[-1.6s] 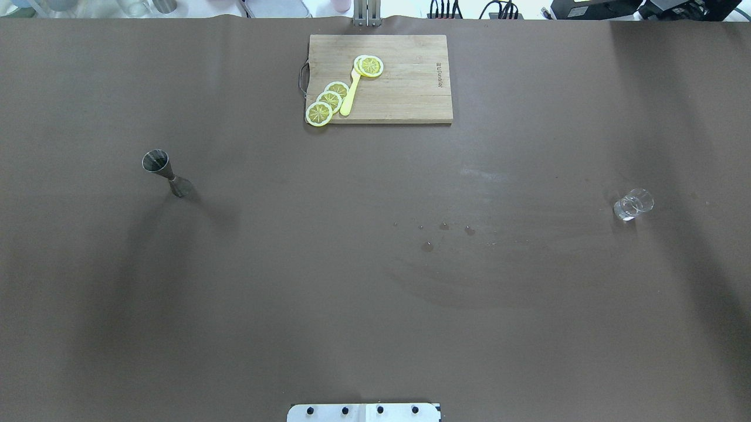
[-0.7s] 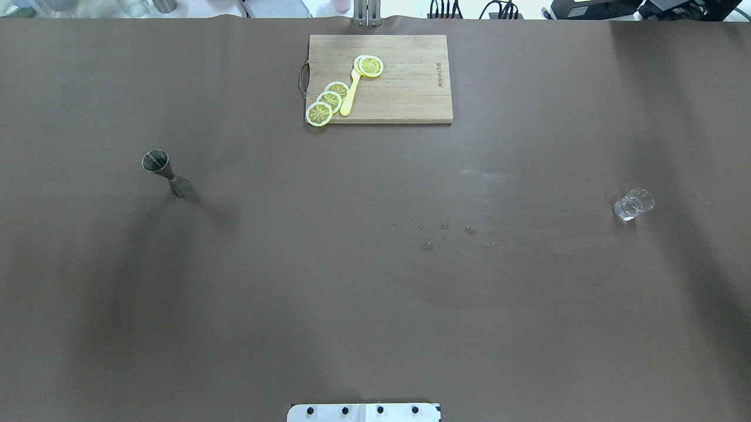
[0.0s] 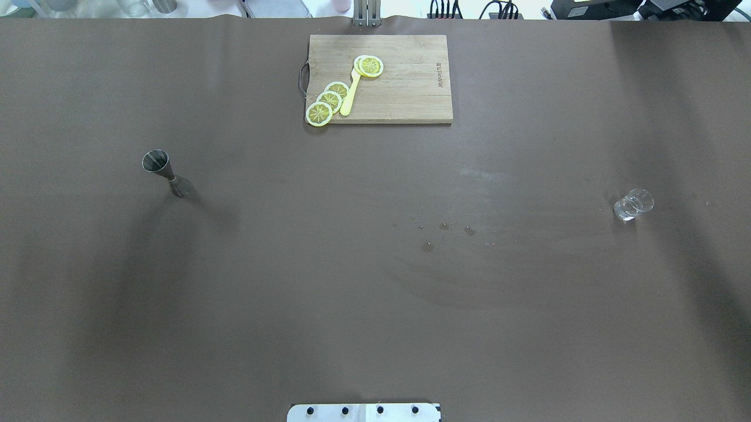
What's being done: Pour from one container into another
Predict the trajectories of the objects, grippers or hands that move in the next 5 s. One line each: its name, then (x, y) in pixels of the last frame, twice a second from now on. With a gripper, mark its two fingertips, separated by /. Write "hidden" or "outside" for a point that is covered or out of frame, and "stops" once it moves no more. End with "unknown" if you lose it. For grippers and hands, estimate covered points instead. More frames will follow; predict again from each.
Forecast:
robot's left gripper: outside outside outside outside (34, 68)/(82, 64) (80, 41)/(125, 29) (109, 22)/(160, 15) (135, 65)/(188, 58) (116, 112)/(166, 102) (105, 124)/(153, 111) (111, 138)/(159, 127)
robot's right gripper: outside outside outside outside outside outside outside outside outside (740, 163)/outside (683, 179)/(719, 164)

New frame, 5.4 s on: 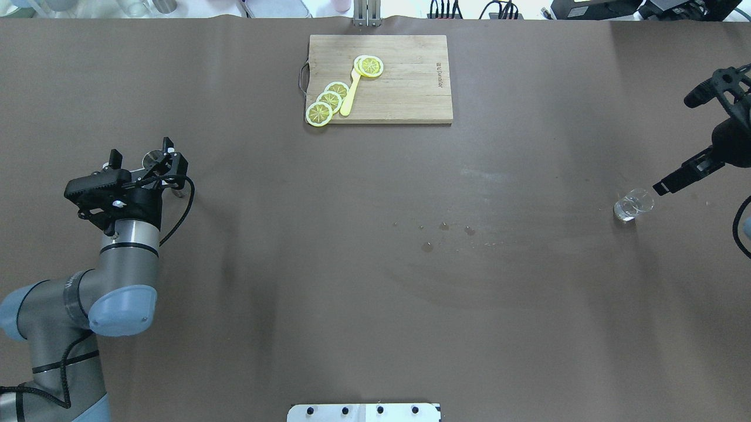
steel jigger: (167, 173) (167, 173) (167, 173) (167, 173) (167, 173) (167, 173) (166, 173) (166, 173) (168, 169) (177, 160) (192, 145)
robot's left gripper: (121, 151)/(168, 141) (126, 160)/(173, 150) (140, 165)/(185, 155) (144, 170)/(187, 160) (147, 172)/(189, 162) (149, 174)/(189, 164) (164, 172)/(180, 168) (167, 171)/(177, 169) (168, 168)/(178, 166) (176, 157)/(186, 155) (192, 144)/(203, 142)
robot's right gripper: (658, 190)/(691, 169) (677, 215)/(697, 182) (692, 245)/(700, 209) (680, 233)/(686, 196) (672, 223)/(678, 185) (665, 218)/(672, 181) (652, 218)/(659, 184) (636, 216)/(644, 183) (628, 219)/(636, 186) (622, 223)/(629, 190) (621, 223)/(628, 192)

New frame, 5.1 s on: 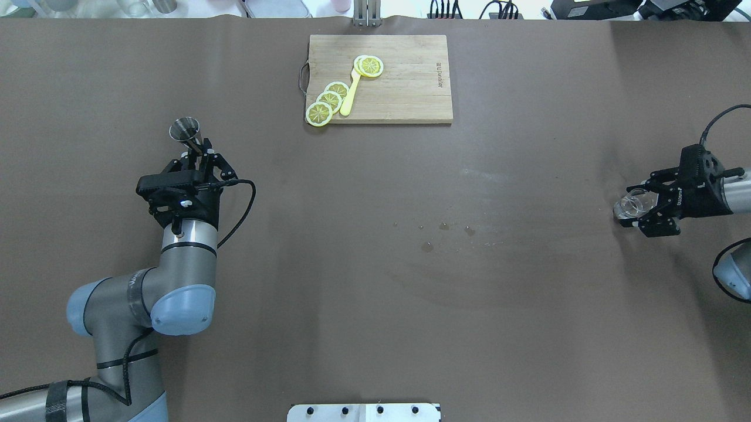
steel jigger: (195, 143) (227, 140) (259, 138) (290, 135) (319, 112) (340, 114) (358, 117) (374, 113) (392, 116) (415, 134) (429, 154)
small clear glass cup: (634, 205) (631, 202) (628, 198) (625, 195) (602, 184) (572, 177) (549, 176) (530, 179) (510, 182) (484, 172) (475, 166)
robot's left gripper: (196, 143)/(207, 142) (220, 145)/(231, 144) (250, 147)/(261, 149) (282, 138)/(292, 143) (309, 110)/(317, 118) (330, 119)/(336, 129) (349, 125)/(352, 135) (365, 117)/(368, 127) (382, 117)/(384, 127) (409, 141)/(412, 150) (425, 159)/(427, 169)
robot's right gripper: (620, 222)/(627, 192) (615, 215)/(620, 196) (614, 213)/(617, 194) (608, 208)/(611, 188) (587, 195)/(591, 175) (556, 194)/(560, 174) (529, 197)/(533, 176) (514, 201)/(519, 178) (499, 205)/(503, 182) (472, 195)/(478, 172) (467, 193)/(474, 170)

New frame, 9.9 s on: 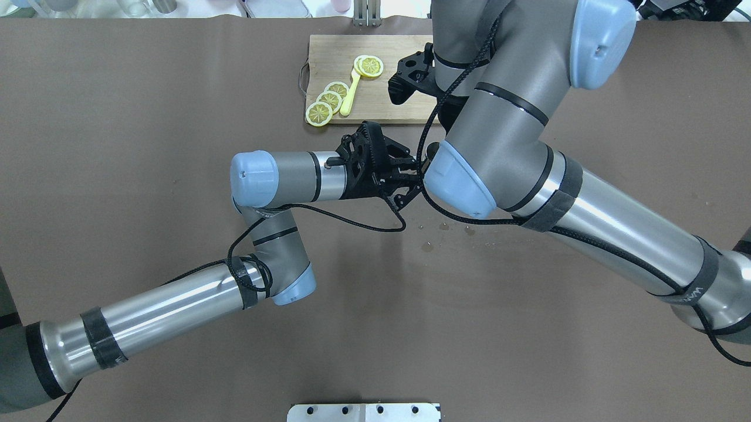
steel jigger: (434, 163) hidden hidden hidden (433, 168) (432, 167) (431, 165) (412, 155) (383, 143) (344, 131) (300, 117)
small clear glass cup: hidden hidden hidden hidden hidden (482, 157) (541, 157) (604, 173) (651, 186) (675, 201) (680, 210)
robot's left gripper: (432, 168)/(435, 178) (432, 168)/(435, 178) (431, 170)/(434, 180) (431, 172)/(434, 182) (431, 173)/(434, 183) (429, 173)/(432, 183) (429, 172)/(431, 182) (417, 160)/(421, 170) (384, 146)/(389, 155) (345, 133)/(352, 141) (300, 117)/(308, 124)
robot's right gripper: (457, 187)/(471, 168) (460, 188)/(474, 169) (460, 188)/(474, 169) (461, 185)/(474, 166) (457, 179)/(470, 159) (481, 183)/(492, 162) (535, 187)/(543, 164) (597, 196)/(602, 173) (639, 207)/(643, 185) (659, 218)/(663, 197) (665, 222)/(670, 202)

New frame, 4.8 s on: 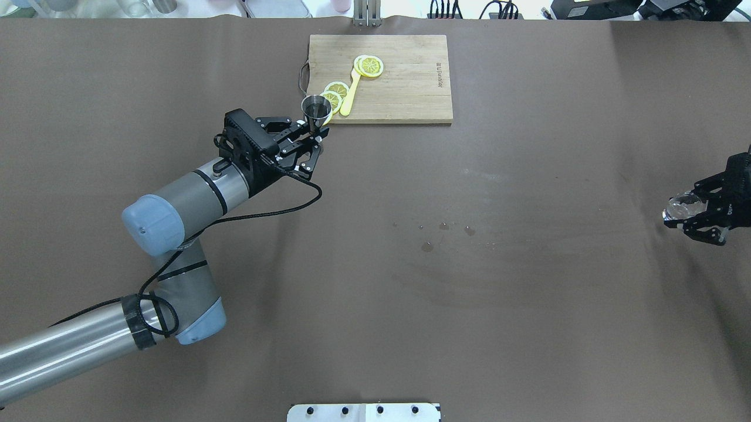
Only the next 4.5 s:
steel jigger: (318, 122) (271, 109) (235, 103) (205, 112) (177, 124) (149, 137) (149, 160) (162, 173) (177, 169) (185, 171)
robot's left gripper: (320, 123)/(327, 130) (270, 111)/(279, 116) (232, 106)/(243, 109) (199, 103)/(211, 105) (171, 103)/(183, 104) (148, 130)/(159, 129) (142, 167)/(153, 165) (166, 174)/(177, 172) (179, 163)/(189, 161) (175, 161)/(194, 157)
robot's right gripper: (665, 222)/(670, 202) (661, 219)/(666, 200) (665, 221)/(670, 202) (671, 226)/(676, 203) (684, 233)/(692, 197) (712, 235)/(719, 199) (739, 238)/(750, 206) outside outside outside

